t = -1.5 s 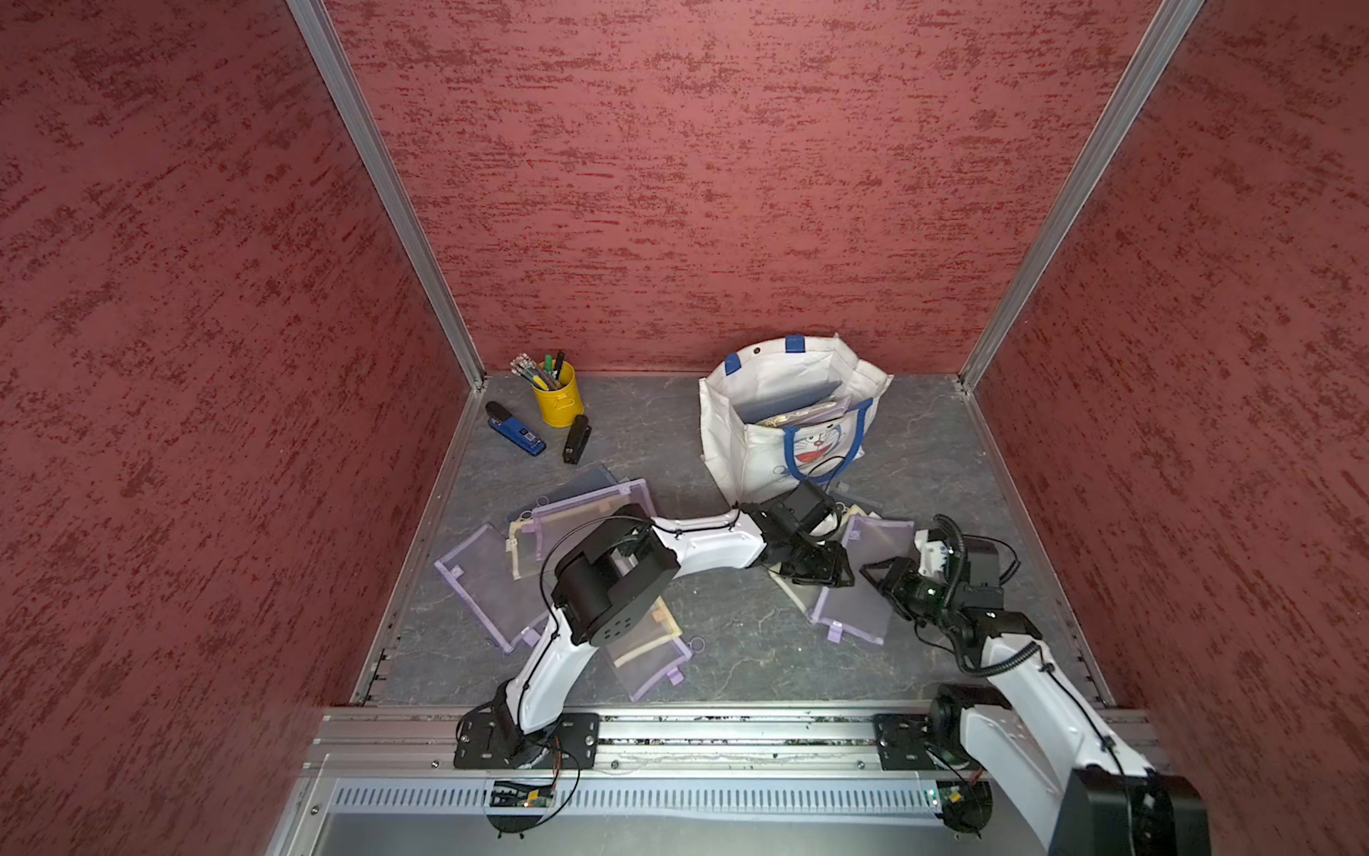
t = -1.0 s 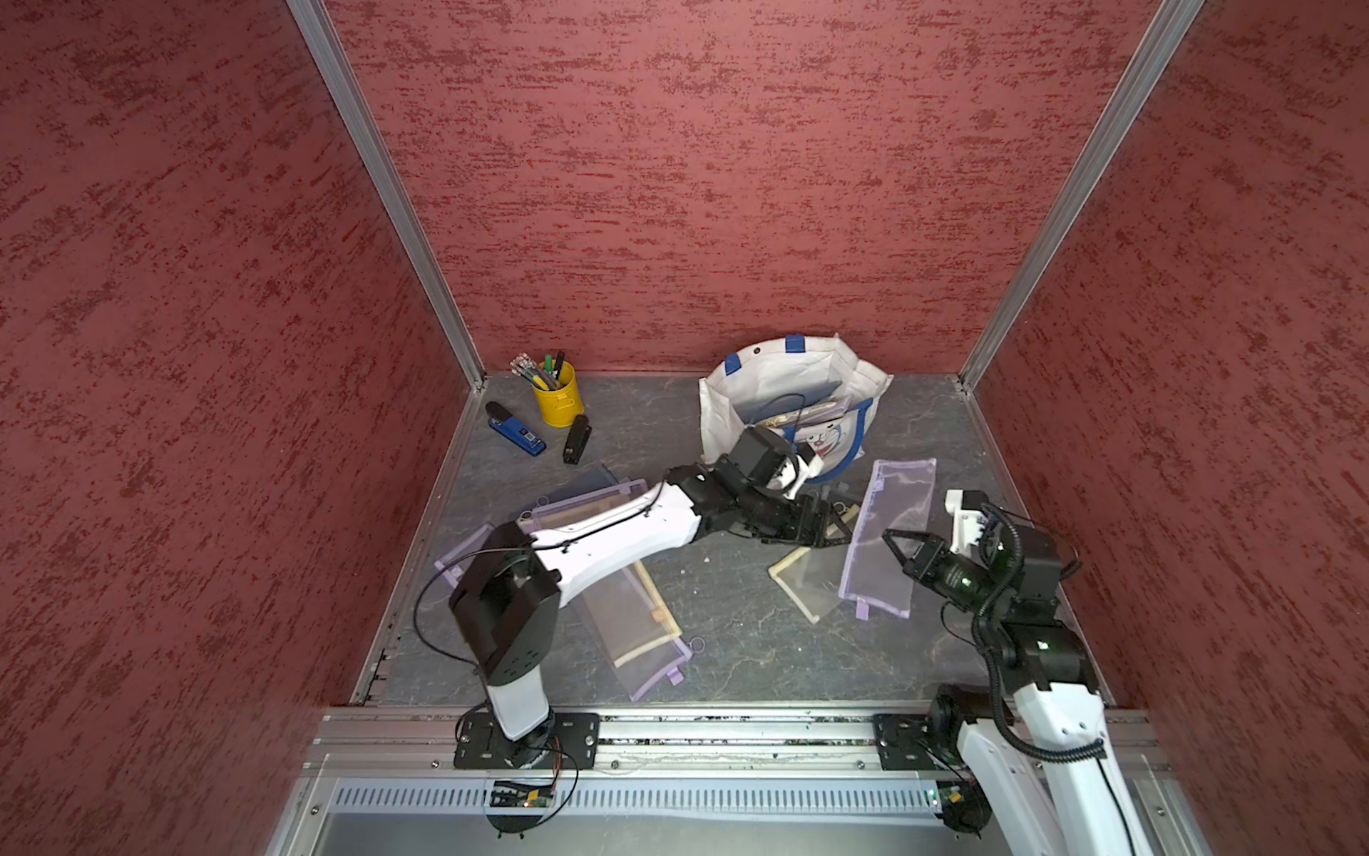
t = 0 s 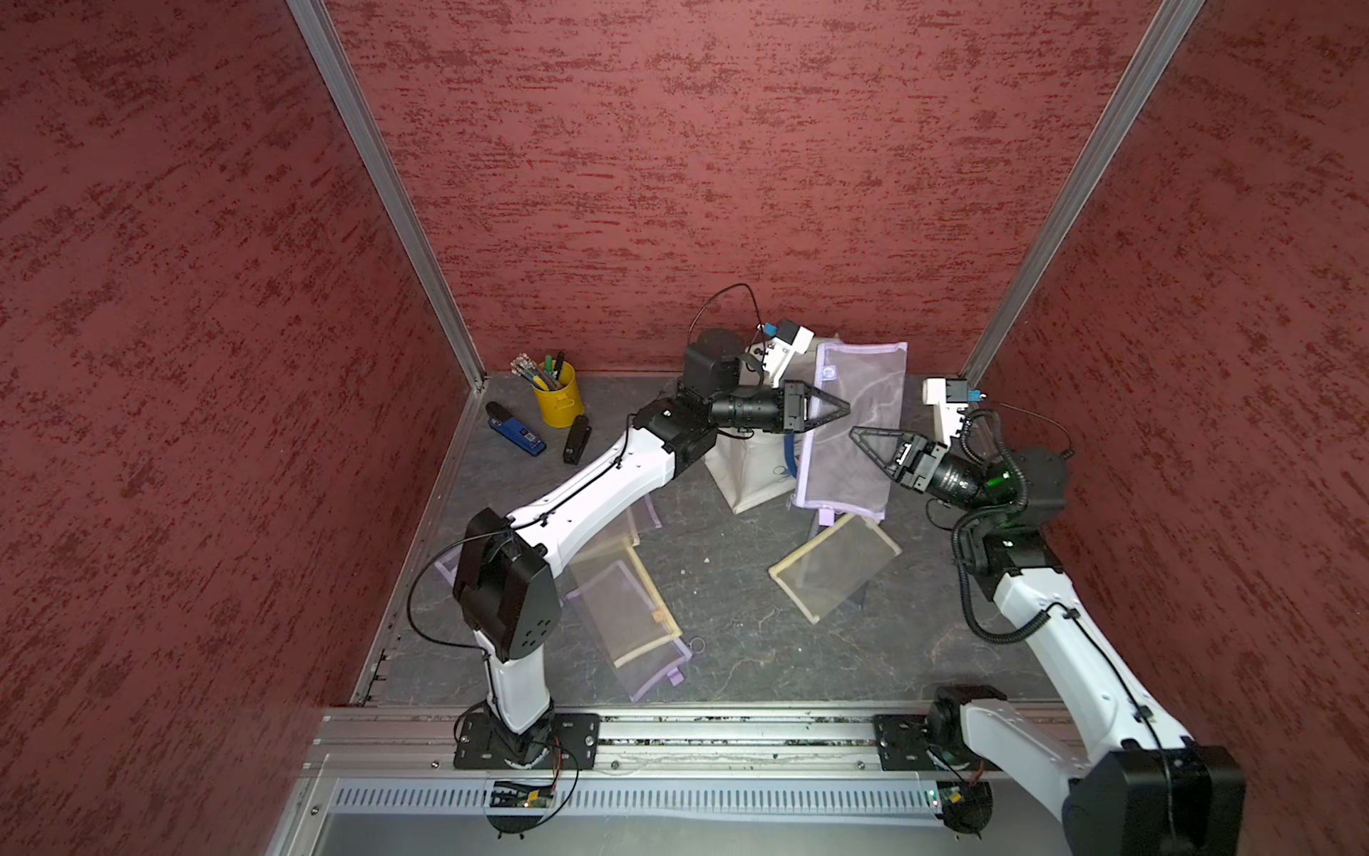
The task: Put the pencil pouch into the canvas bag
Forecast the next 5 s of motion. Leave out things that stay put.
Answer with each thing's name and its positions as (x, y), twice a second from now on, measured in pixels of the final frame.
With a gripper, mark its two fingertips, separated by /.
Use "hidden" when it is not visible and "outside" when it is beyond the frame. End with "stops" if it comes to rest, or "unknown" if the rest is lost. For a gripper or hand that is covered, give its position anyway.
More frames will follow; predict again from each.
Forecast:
purple mesh pouch: (851, 428) (804, 378) (757, 327) (776, 351) (794, 374) (813, 398) (808, 400) stops
cream mesh pouch: (834, 563) (834, 563) (834, 563) (834, 563) (834, 563) (834, 563) (834, 563) (834, 563) (841, 563) (860, 561) (867, 538)
robot's left gripper: (841, 408)/(847, 407) (760, 284)/(761, 284) (758, 312)/(759, 313) (787, 373)/(787, 374) (789, 371)/(790, 372) (773, 372)/(801, 395) (774, 444)/(808, 472) (778, 536)/(811, 549) (799, 566)/(822, 574) (828, 585)/(837, 589) (824, 519)/(847, 526)
robot's right gripper: (853, 428)/(853, 428) (858, 394)/(868, 399) (870, 433)/(902, 462) (875, 493)/(914, 525) (874, 505)/(913, 537) (872, 510)/(911, 543) (858, 530)/(890, 557) (847, 549)/(874, 571) (845, 552)/(870, 572) (851, 547)/(863, 556) (870, 538)/(870, 538)

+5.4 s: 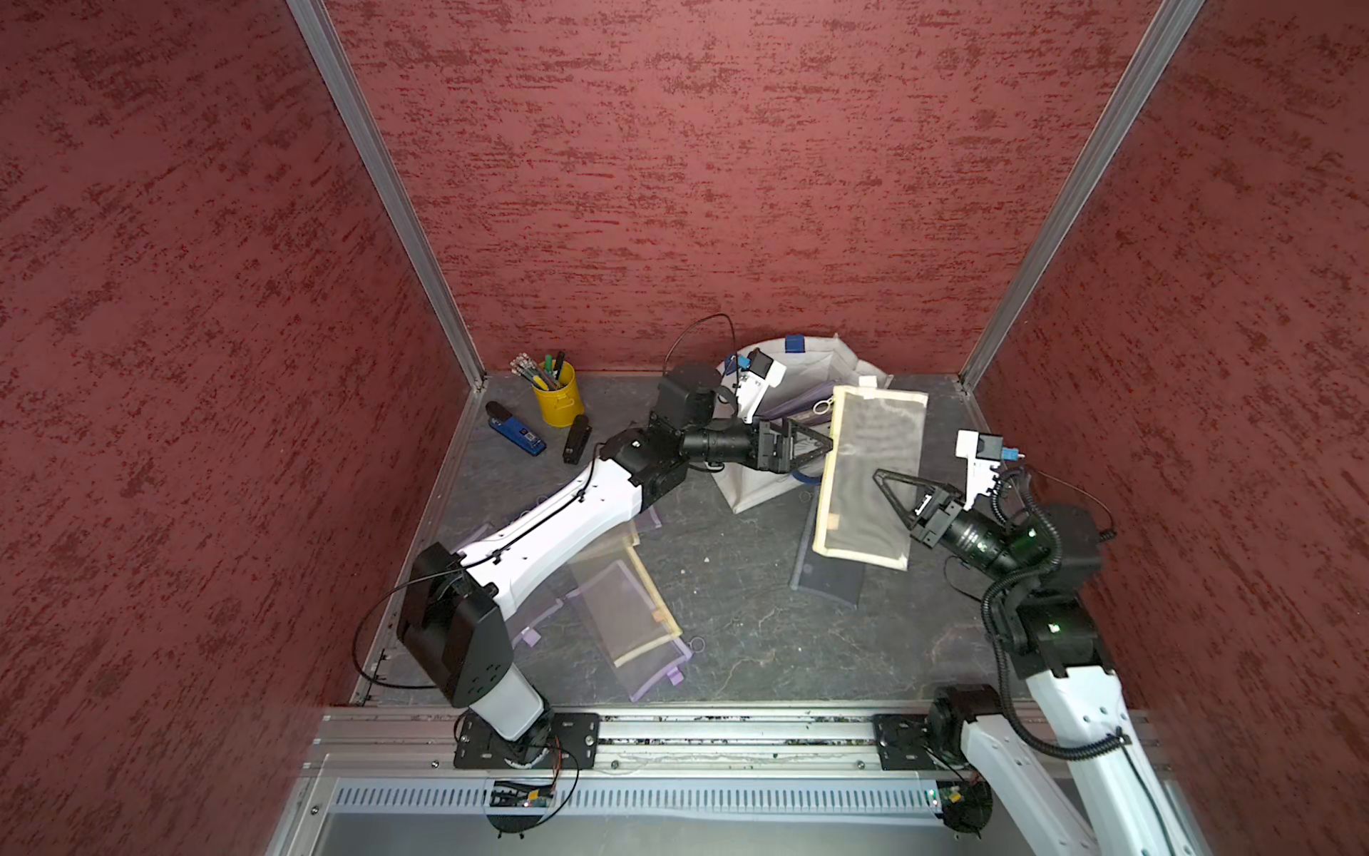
cream mesh pouch: (871, 475) (841, 434) (794, 280) (804, 357) (807, 396) (802, 403) stops
grey mesh pouch: (834, 544) (834, 544) (834, 544) (834, 544) (834, 544) (834, 544) (834, 544) (838, 544) (852, 542) (855, 519) (854, 484)
robot's left gripper: (797, 439)/(831, 446) (834, 419)/(835, 420) (790, 277)/(791, 278) (777, 372)/(777, 373) (780, 376)/(800, 396) (778, 393)/(812, 419) (754, 539)/(787, 543) (790, 554)/(822, 553) (816, 566)/(842, 567) (809, 509)/(836, 511) (808, 451)/(836, 447)
robot's right gripper: (874, 474)/(874, 474) (858, 440)/(861, 438) (860, 442)/(889, 456) (871, 470)/(906, 490) (868, 482)/(904, 503) (857, 513)/(892, 535) (841, 533)/(873, 555) (837, 533)/(863, 555) (841, 553)/(851, 564) (859, 522)/(859, 522) (862, 494)/(862, 494)

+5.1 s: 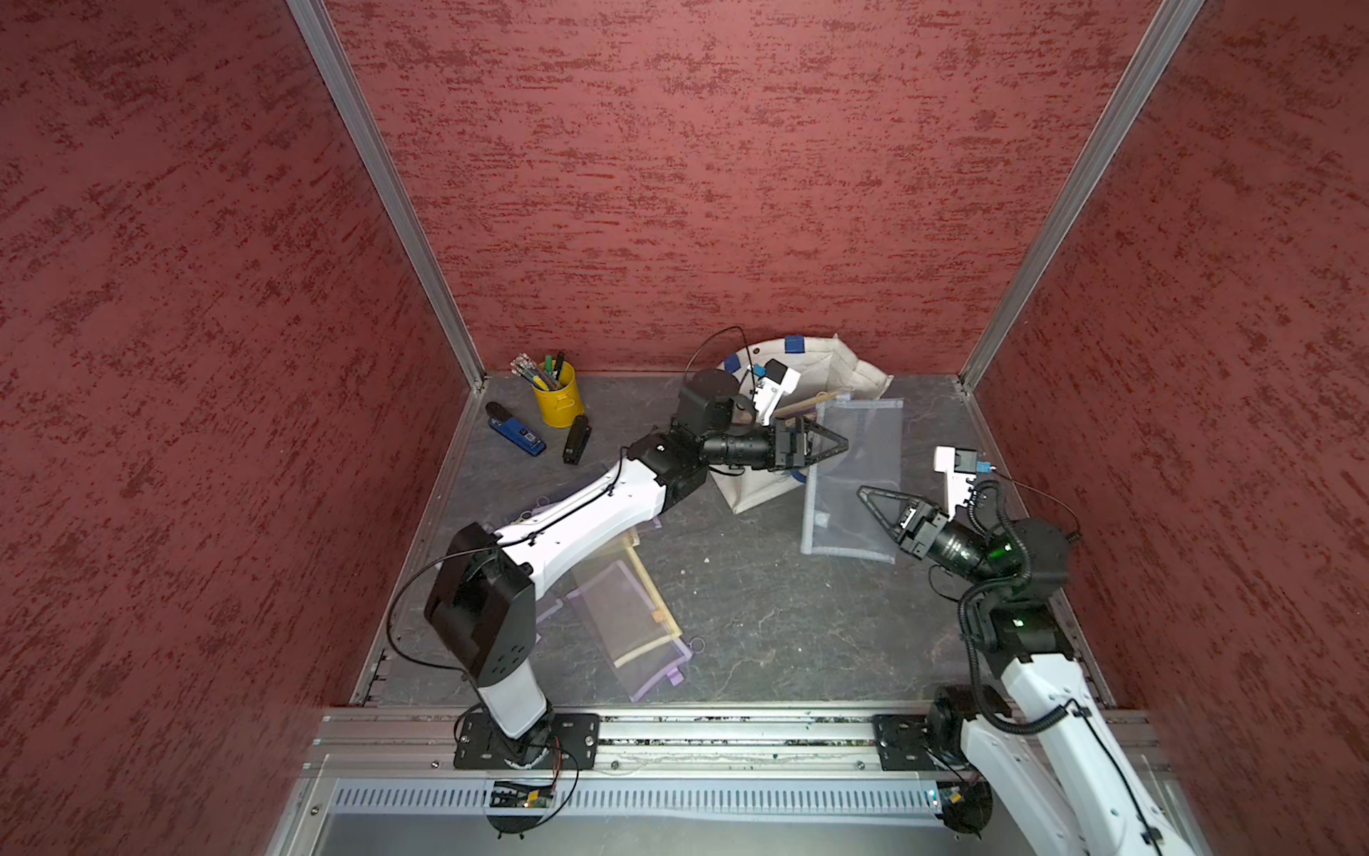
grey mesh pouch: (853, 479) (821, 407) (783, 325) (792, 372) (798, 388) (798, 398) stops
cream mesh pouch: (622, 601) (622, 601) (622, 601) (622, 601) (622, 601) (622, 601) (622, 601) (622, 601) (625, 600) (628, 597) (652, 577)
purple mesh pouch: (631, 629) (631, 629) (631, 629) (631, 629) (631, 629) (631, 629) (631, 629) (631, 629) (634, 627) (639, 623) (667, 590)
robot's left gripper: (820, 449)/(845, 445) (821, 391)/(821, 391) (791, 313)/(792, 314) (788, 374)/(789, 375) (792, 374)/(802, 388) (793, 349)/(826, 381) (616, 493)/(664, 482) (590, 577)/(632, 546) (593, 617)/(636, 583) (610, 666)/(657, 631) (675, 619)/(714, 595)
robot's right gripper: (860, 489)/(860, 489) (854, 467)/(861, 466) (857, 450)/(880, 459) (860, 461)/(888, 474) (860, 460)/(888, 472) (859, 469)/(893, 478) (852, 503)/(887, 510) (784, 541)/(822, 550) (694, 550)/(733, 555) (675, 547)/(706, 549) (703, 543)/(731, 550)

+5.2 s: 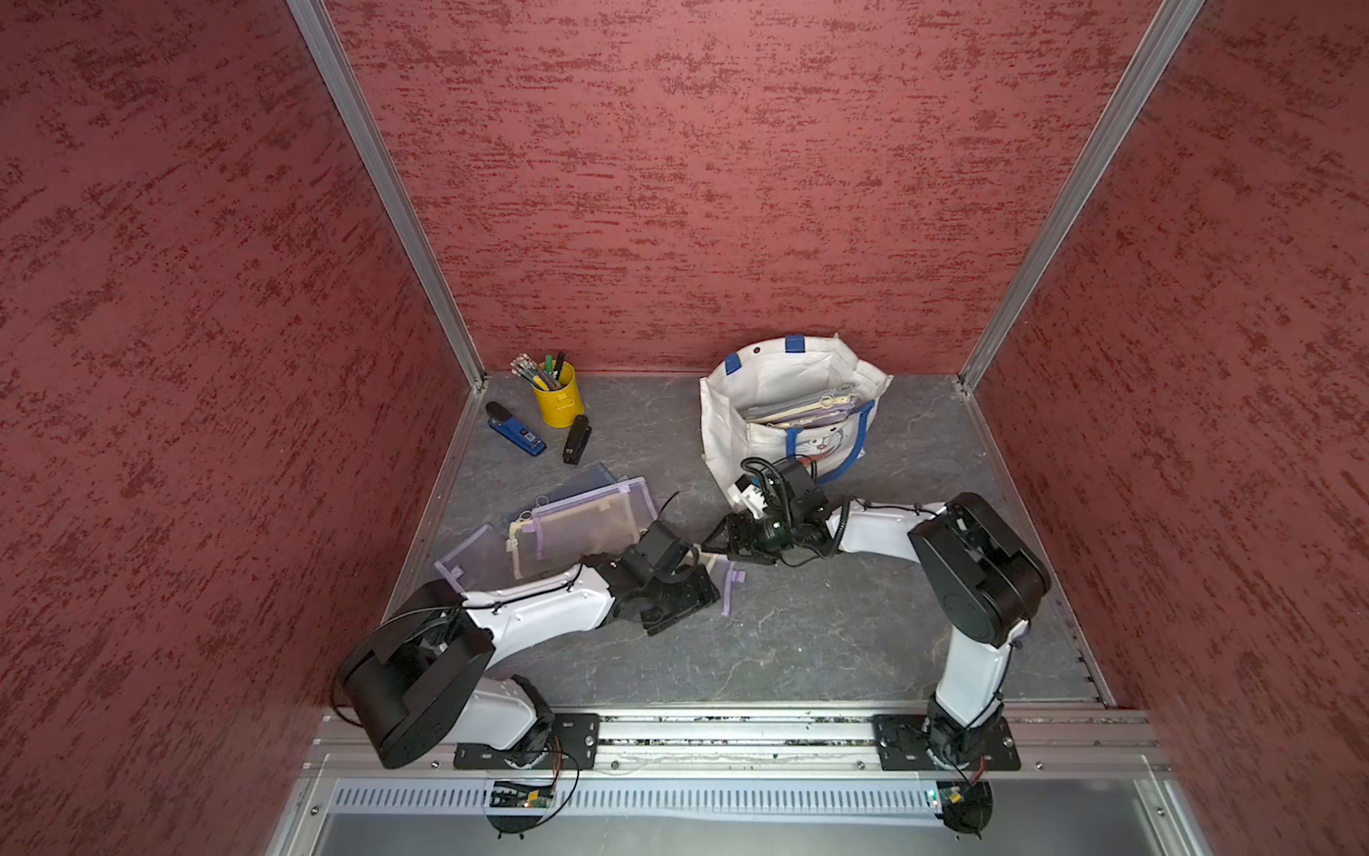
cream mesh pouch: (659, 569) (659, 565) (652, 560) (645, 555) (634, 525) (674, 391) (754, 350) (808, 364) (802, 391) stops
robot's left gripper: (679, 617)/(718, 596) (627, 610)/(652, 578) (635, 595)/(652, 569) (652, 559)/(653, 558) (635, 542)/(636, 541) (674, 413)/(675, 413) (776, 333)/(777, 334) (772, 375)/(773, 376) (761, 375)/(775, 395) (700, 373)/(750, 403) (622, 565)/(666, 549)
robot's right gripper: (704, 546)/(728, 554) (695, 542)/(715, 547) (685, 558)/(698, 560) (682, 562)/(690, 562) (684, 514)/(712, 512) (761, 440)/(795, 443) (820, 447)/(862, 457) (839, 472)/(884, 481) (838, 468)/(883, 477) (790, 483)/(829, 486) (696, 566)/(729, 553)

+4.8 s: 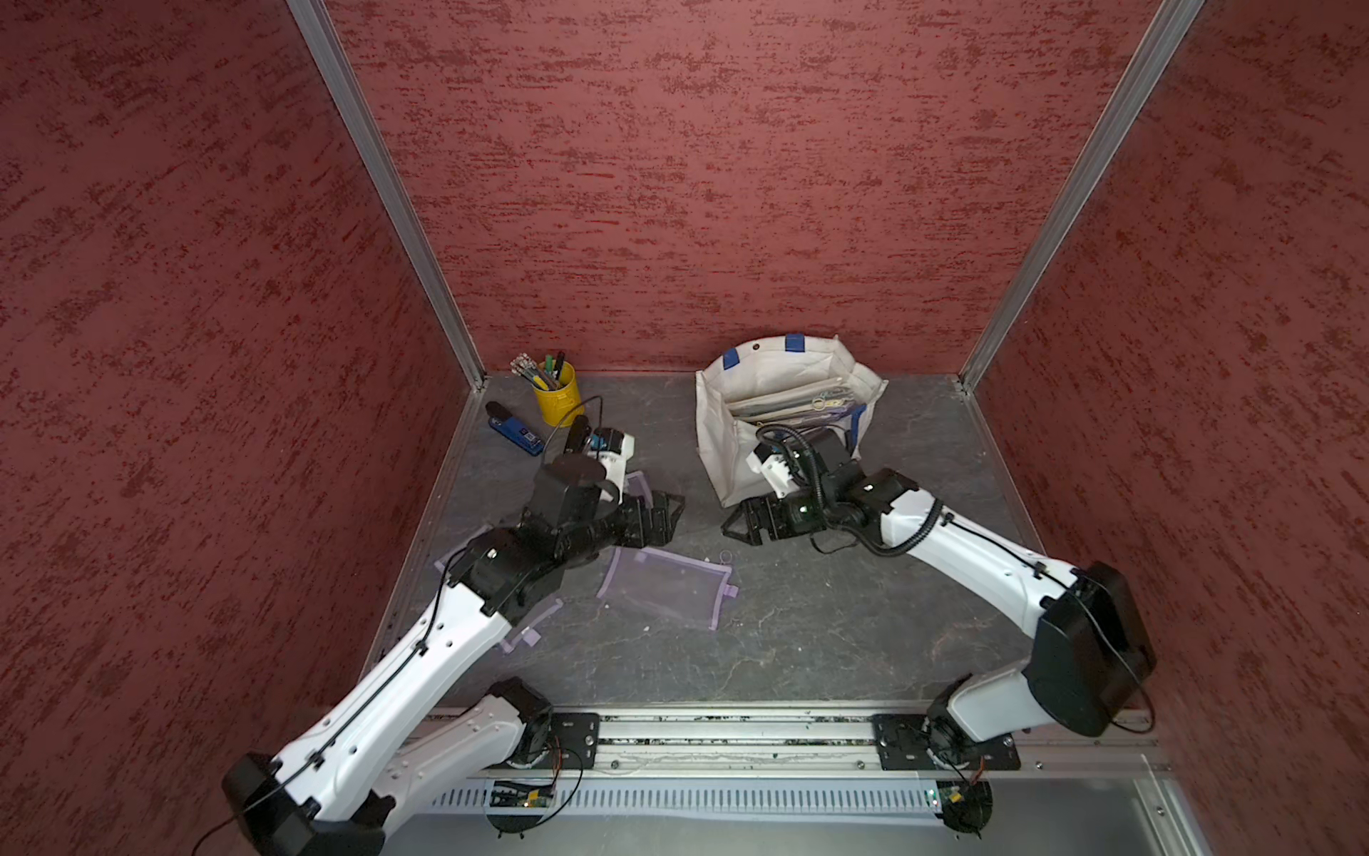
purple mesh pouch: (667, 586) (667, 586) (658, 587) (649, 588) (671, 511) (696, 428) (747, 354) (791, 336) (800, 370) (794, 394) (789, 396)
robot's left gripper: (632, 498)/(683, 502) (623, 614)/(659, 582) (631, 625)/(654, 591) (638, 599)/(651, 581) (646, 539)/(647, 539) (677, 440)/(678, 441) (746, 352)/(747, 353) (792, 328)/(793, 328) (775, 373)/(775, 374) (767, 379)/(779, 394) (679, 385)/(720, 397)
robot's right gripper: (725, 530)/(760, 523) (684, 567)/(714, 557) (679, 572)/(703, 563) (677, 596)/(688, 591) (669, 570)/(690, 558) (715, 458)/(748, 451) (797, 423)/(838, 429) (830, 451)/(875, 458) (833, 465)/(879, 471) (827, 466)/(872, 472) (822, 464)/(869, 463)

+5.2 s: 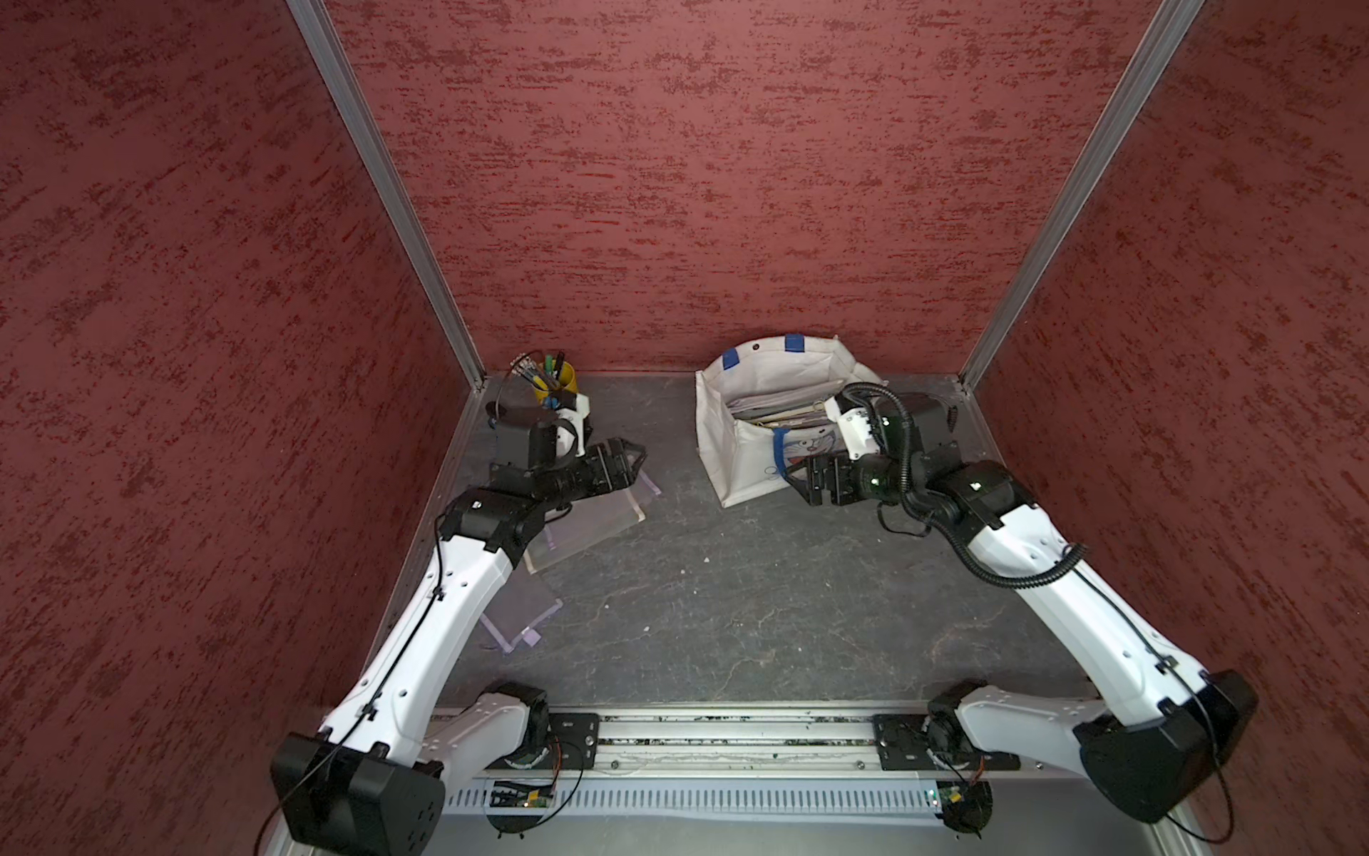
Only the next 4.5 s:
cream mesh pouch: (580, 524) (581, 524) (592, 530) (642, 559) (642, 559) (677, 579) (714, 602) (726, 612) (734, 608) (742, 605)
purple mesh pouch: (597, 505) (598, 505) (610, 511) (665, 544) (665, 544) (697, 559) (727, 577) (734, 583) (745, 571) (756, 558)
blue-grey mesh pouch: hidden hidden (580, 509) (637, 529) (637, 529) (665, 552) (688, 578) (689, 588) (699, 579) (709, 570)
robot's left gripper: (605, 463)/(643, 452) (573, 490)/(604, 465) (616, 515)/(650, 493) (672, 560)/(709, 540) (632, 521)/(667, 498) (636, 557)/(674, 537) (706, 607)/(745, 592) (671, 580)/(705, 565) (712, 570)/(731, 564) (710, 565)/(730, 558)
robot's right gripper: (784, 475)/(829, 465) (707, 494)/(747, 475) (711, 496)/(752, 479) (716, 498)/(757, 482) (735, 521)/(776, 508) (752, 572)/(793, 565) (781, 581)/(819, 590) (783, 555)/(810, 568) (771, 547)/(792, 558) (778, 532)/(797, 538)

